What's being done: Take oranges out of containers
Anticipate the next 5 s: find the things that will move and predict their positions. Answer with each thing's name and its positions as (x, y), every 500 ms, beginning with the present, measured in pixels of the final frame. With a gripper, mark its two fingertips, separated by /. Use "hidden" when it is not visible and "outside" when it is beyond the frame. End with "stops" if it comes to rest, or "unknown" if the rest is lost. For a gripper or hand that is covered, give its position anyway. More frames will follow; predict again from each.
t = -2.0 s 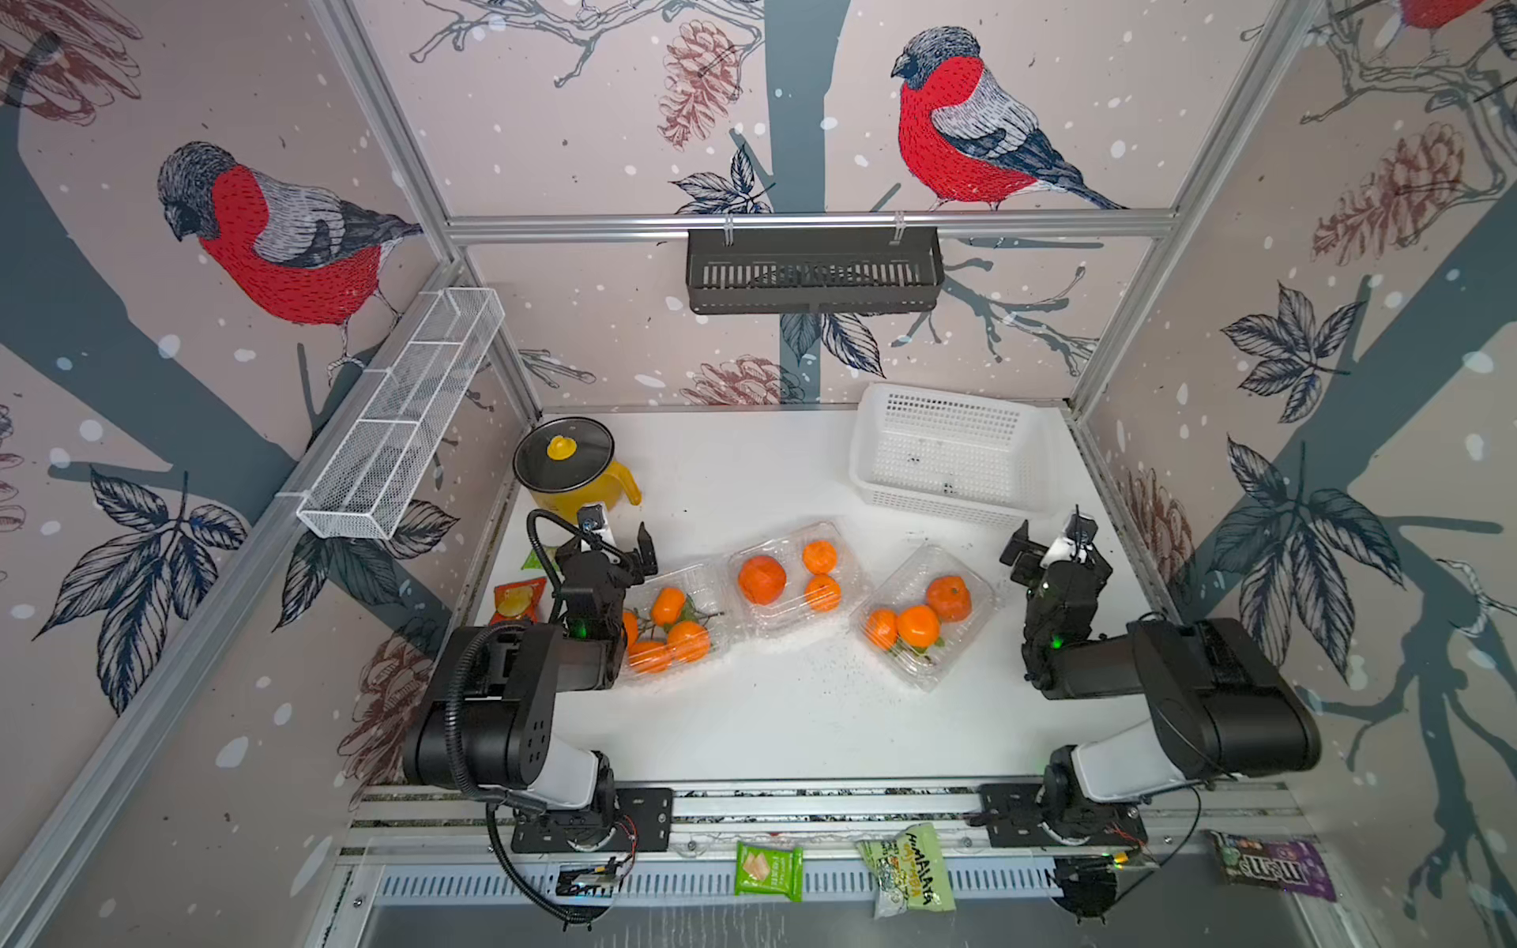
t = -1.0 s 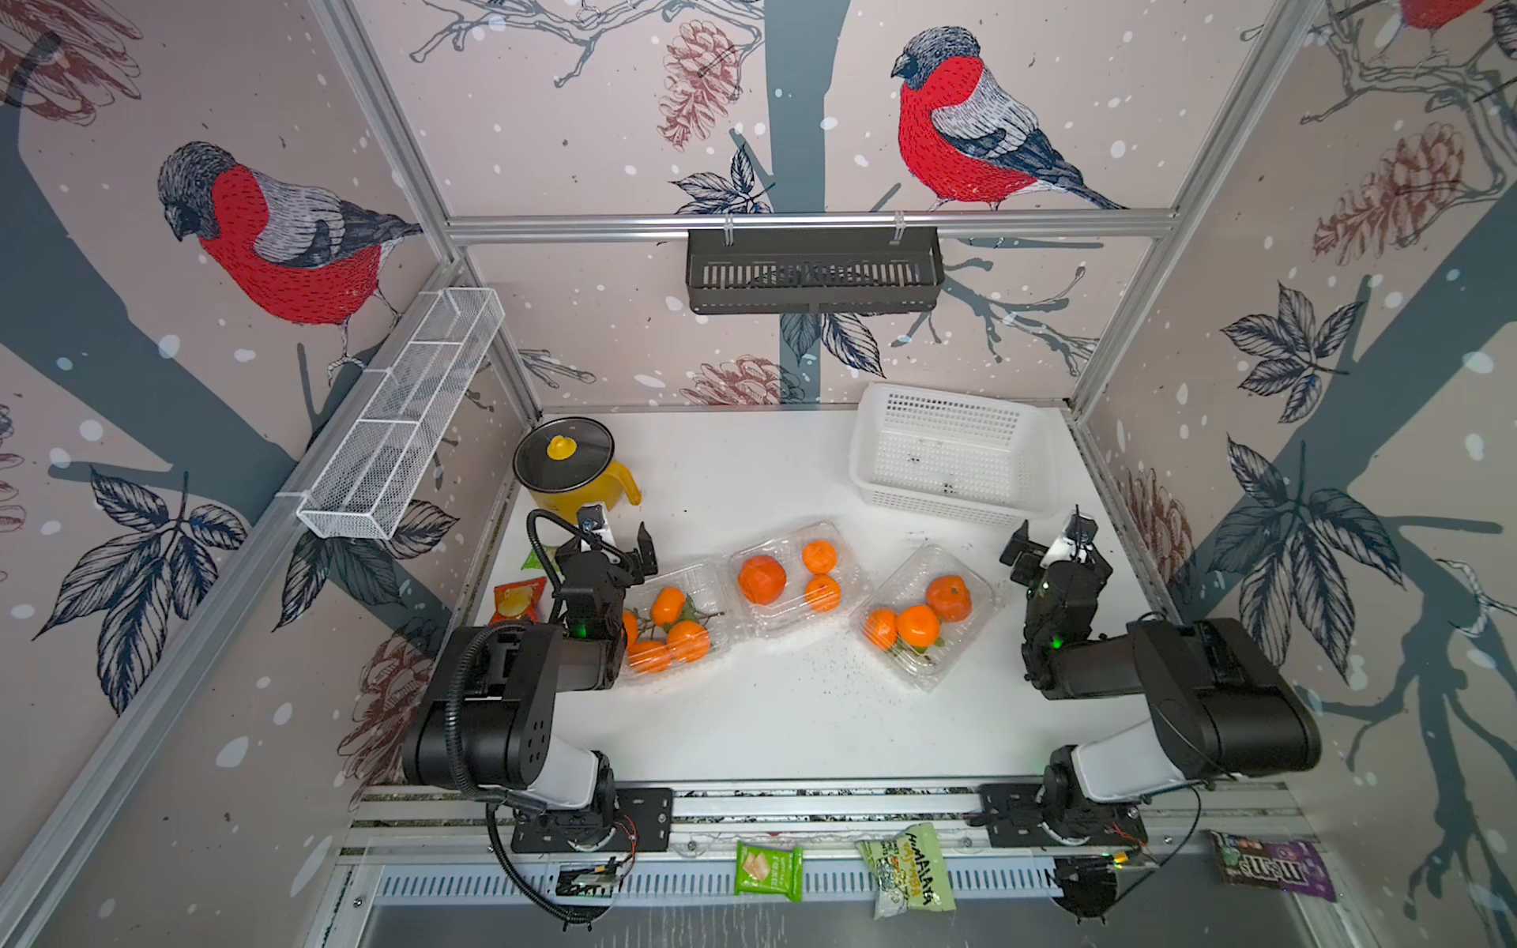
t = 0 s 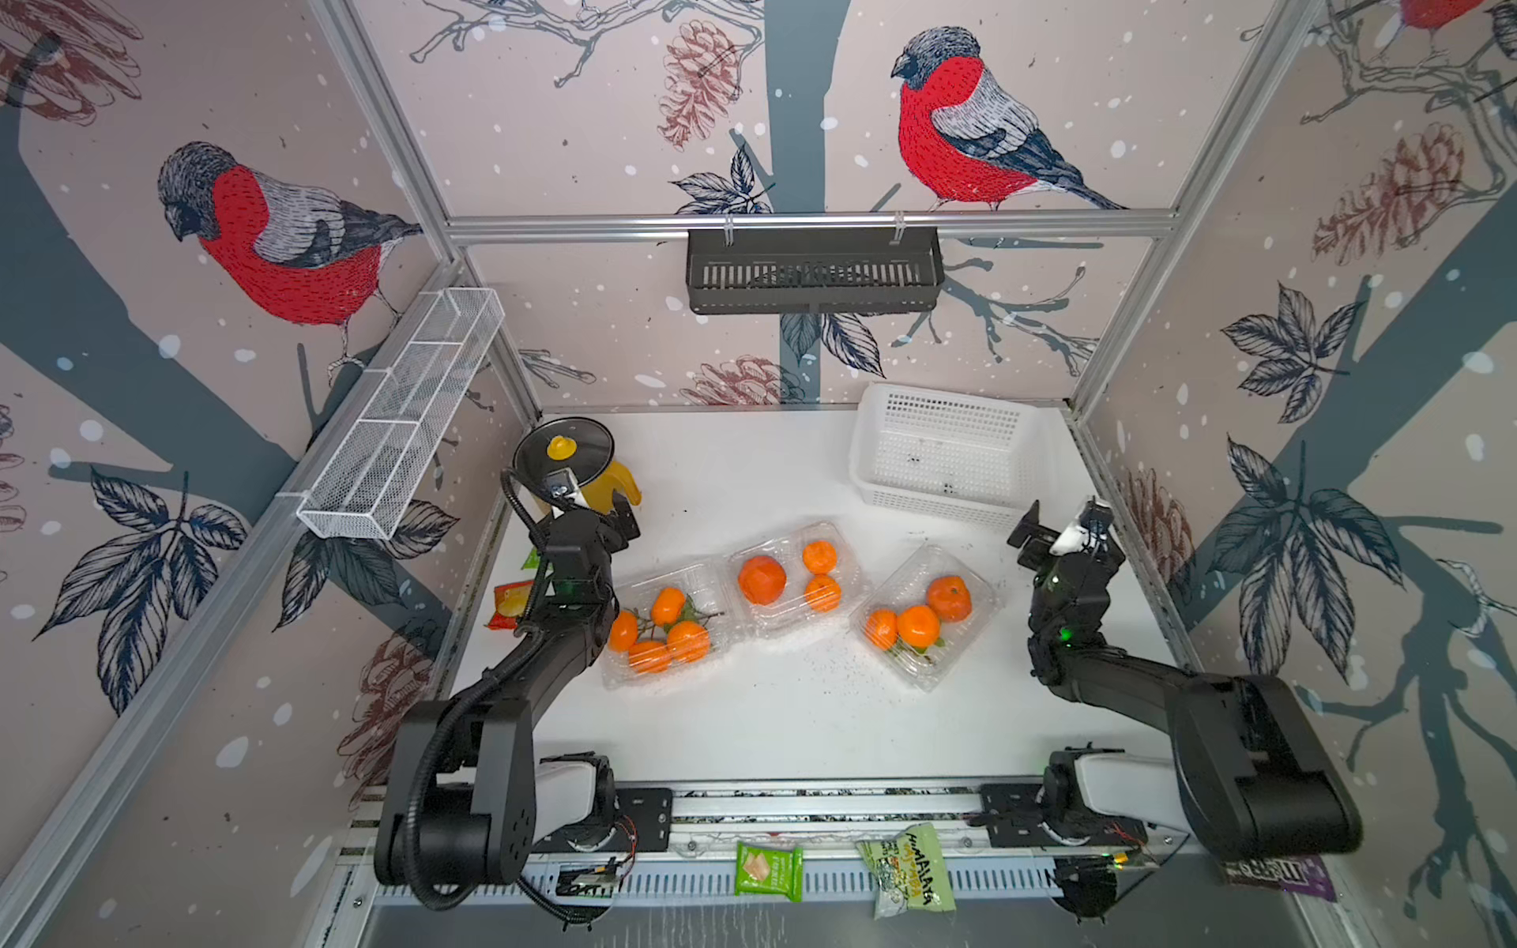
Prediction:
clear clamshell of leafy oranges: (924, 614) (924, 614) (924, 614) (924, 614) (917, 614) (865, 576) (844, 555) stops
clear clamshell of three oranges: (792, 578) (792, 578) (792, 578) (792, 578) (792, 576) (780, 538) (754, 521) stops
robot's left gripper: (555, 512)/(614, 493) (564, 525)/(612, 489) (656, 530)/(698, 505) (750, 568)/(792, 550) (761, 584)/(801, 565) (762, 586)/(803, 564) (775, 561)/(818, 540) (799, 533)/(847, 518) (791, 525)/(837, 508) stops
robot's right gripper: (1037, 506)/(1100, 530) (1077, 504)/(1128, 548) (979, 499)/(1035, 526) (962, 564)/(1017, 591) (931, 588)/(972, 626) (876, 553)/(906, 597) (872, 525)/(906, 558) (898, 581)/(929, 605) (881, 551)/(904, 567) stops

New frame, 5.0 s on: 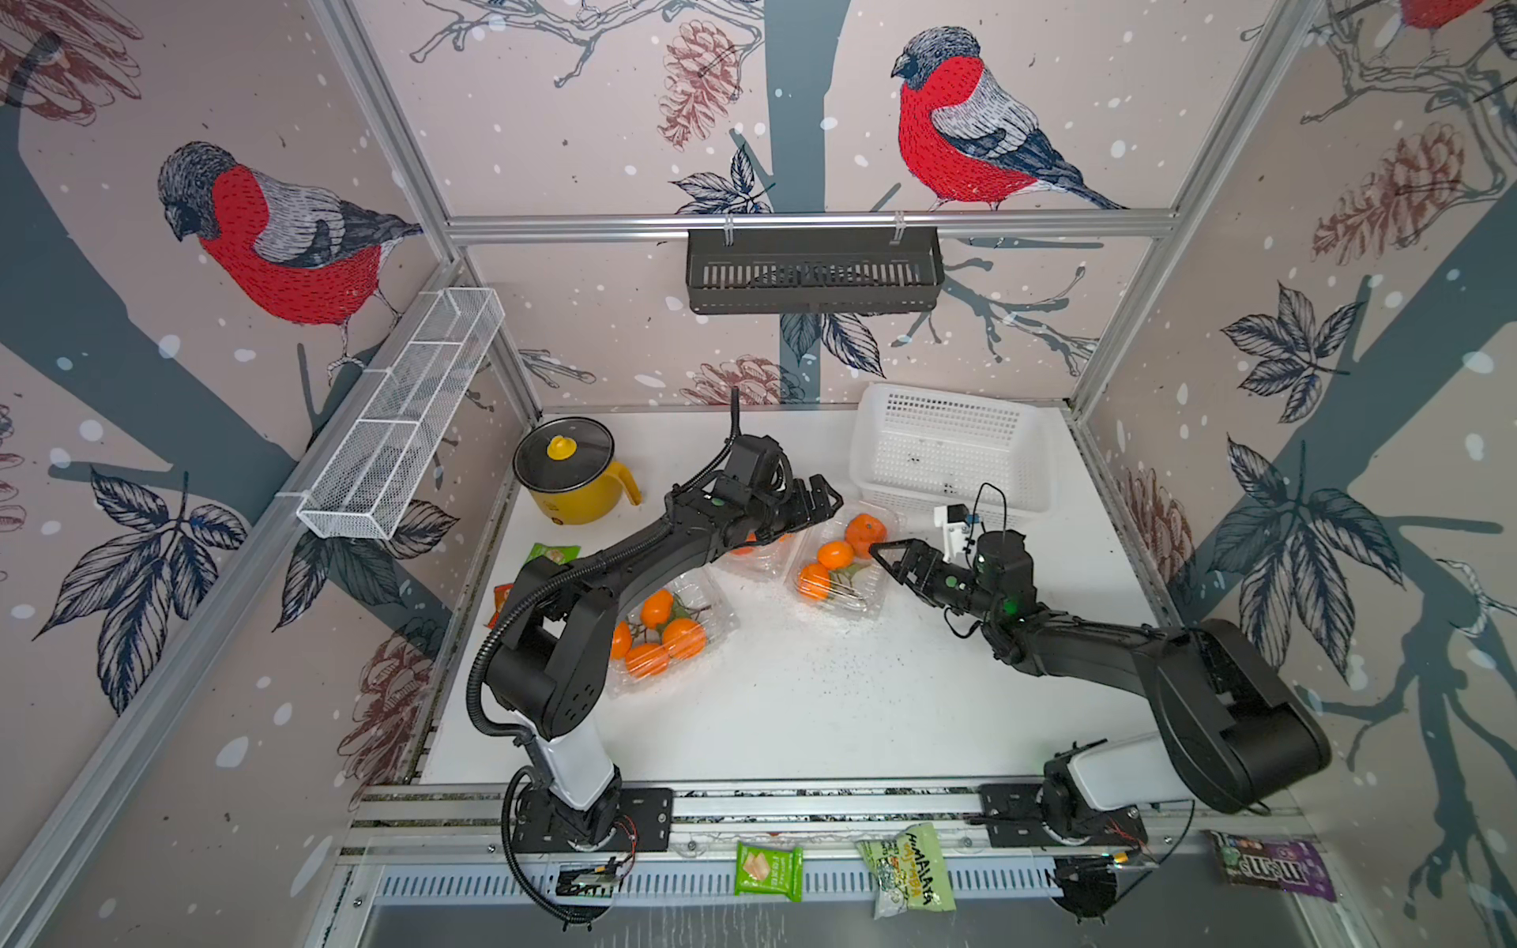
clear clamshell of leafy oranges: (844, 562) (842, 560) (842, 559) (844, 559) (854, 560) (878, 557) (882, 550) stops
robot's left gripper: (796, 520)/(841, 501) (802, 524)/(846, 504) (782, 584)/(824, 558) (786, 606)/(822, 572) (796, 592)/(832, 560) (823, 545)/(864, 520) (789, 533)/(832, 510) (814, 628)/(838, 607) (831, 605)/(844, 585) (833, 601)/(843, 581) (835, 591)/(845, 570)
robot's right gripper: (872, 548)/(893, 566) (873, 546)/(893, 563) (879, 504)/(920, 517) (840, 505)/(884, 500) (851, 529)/(897, 523) (899, 554)/(943, 568) (907, 540)/(951, 559) (906, 553)/(950, 571) stops

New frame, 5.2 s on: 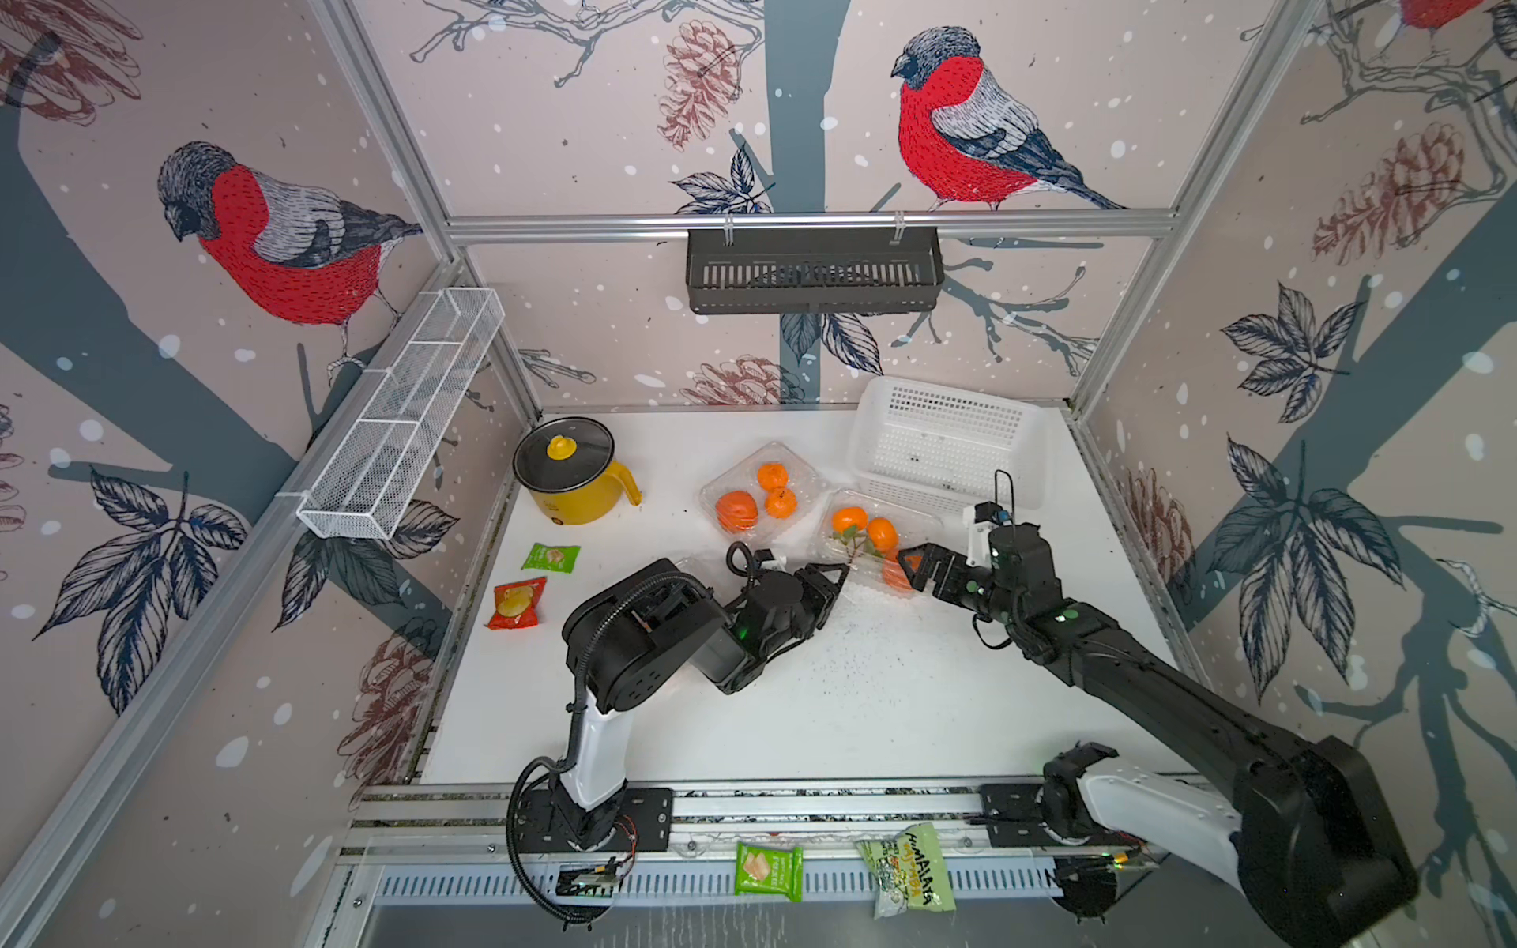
robot's right gripper: (900, 555)/(942, 571) (898, 557)/(939, 576) (898, 557)/(937, 576) (882, 577)/(912, 605) (884, 557)/(904, 583) (890, 559)/(905, 588) (894, 554)/(904, 585) (895, 554)/(901, 586) (897, 542)/(900, 573) (905, 542)/(905, 574) (909, 531)/(907, 562)

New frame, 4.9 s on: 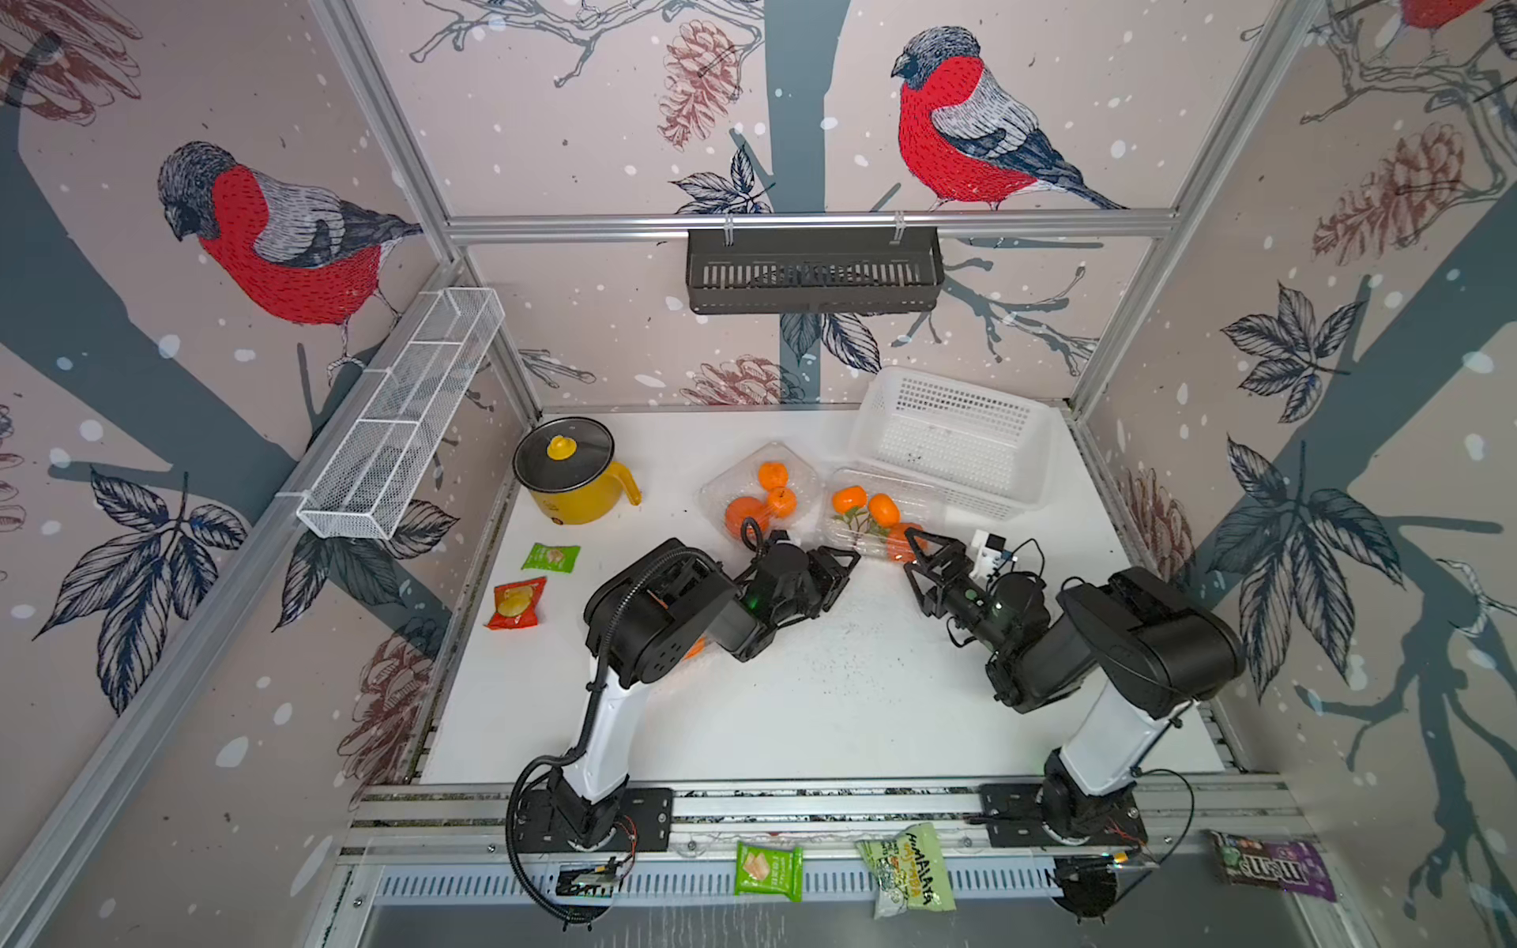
robot's left gripper: (848, 577)/(858, 556) (841, 579)/(867, 545) (851, 403)/(900, 389) (860, 445)/(908, 441) (868, 477)/(916, 474) (876, 463)/(924, 461) (874, 474)/(922, 472) (873, 479)/(921, 477) stops
robot's right gripper: (909, 532)/(907, 564) (911, 528)/(908, 560) (917, 508)/(922, 538) (936, 549)/(963, 583) (930, 546)/(957, 573) (933, 531)/(947, 560) (933, 526)/(943, 556) (934, 527)/(941, 557) (935, 519)/(940, 548) (931, 523)/(936, 553) (910, 520)/(914, 550)

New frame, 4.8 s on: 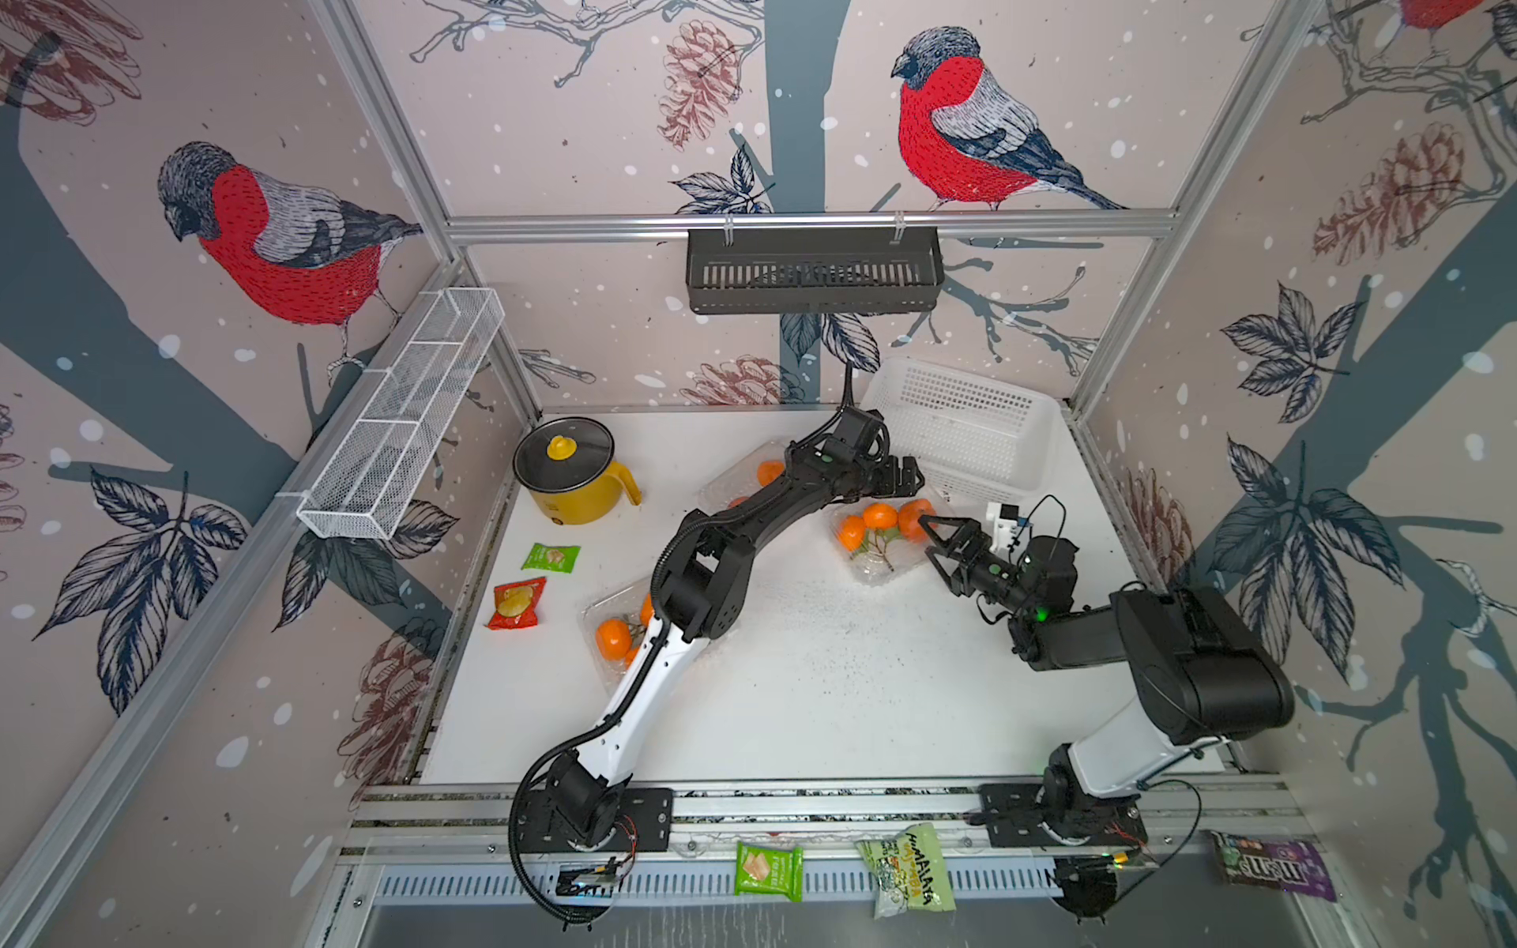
robot's left gripper: (880, 485)/(925, 481) (885, 489)/(928, 483) (886, 494)/(929, 486) (890, 494)/(932, 485) (890, 497)/(931, 484) (893, 497)/(930, 481) (895, 497)/(931, 479) (890, 491)/(926, 472) (877, 453)/(914, 434) (821, 509)/(857, 485) (820, 567)/(846, 543)
robot's right gripper: (922, 520)/(927, 550) (905, 522)/(903, 551) (904, 510)/(899, 532) (897, 510)/(896, 529) (889, 519)/(890, 536) (877, 529)/(878, 550) (873, 525)/(873, 539) (877, 518)/(883, 529) (882, 542)/(904, 558) (880, 541)/(900, 561) (878, 527)/(889, 559)

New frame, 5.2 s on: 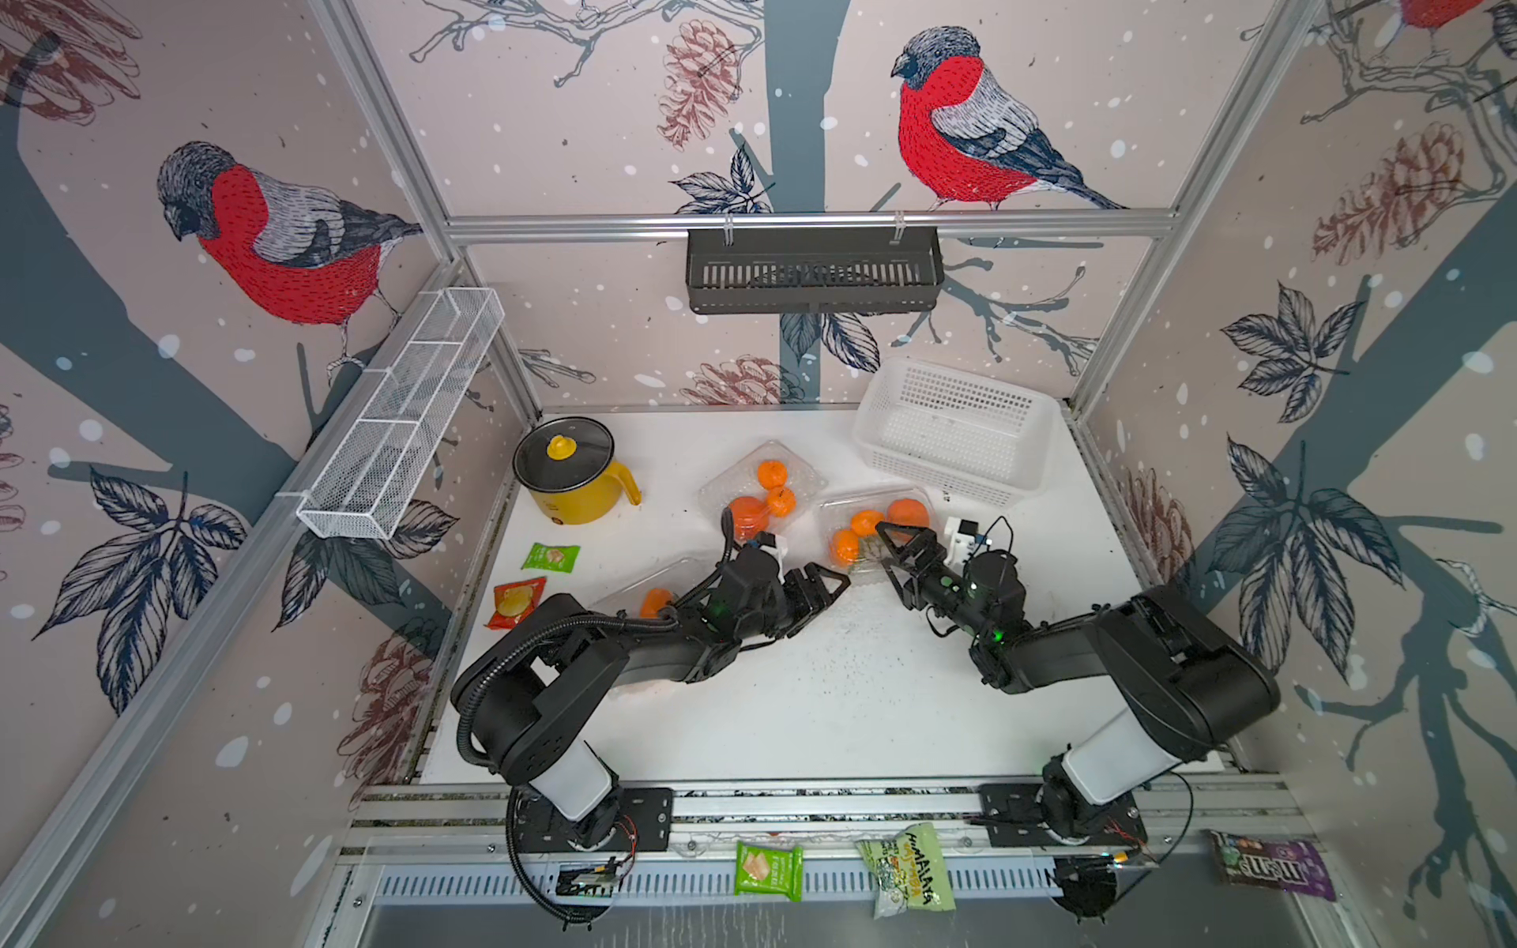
robot's left gripper: (823, 602)/(849, 580) (826, 603)/(848, 580) (830, 588)/(849, 565) (826, 592)/(845, 569) (828, 584)/(843, 561) (829, 582)/(845, 558) (826, 586)/(842, 563) (829, 573)/(845, 549) (825, 578)/(841, 553) (836, 590)/(856, 565) (828, 591)/(851, 562)
robot's right gripper: (879, 526)/(884, 560) (873, 513)/(870, 545) (872, 518)/(868, 552) (866, 520)/(862, 553) (865, 525)/(861, 559) (863, 529)/(859, 565) (863, 525)/(856, 561) (862, 525)/(855, 561) (875, 521)/(871, 554) (902, 534)/(915, 570) (870, 543)/(884, 576)

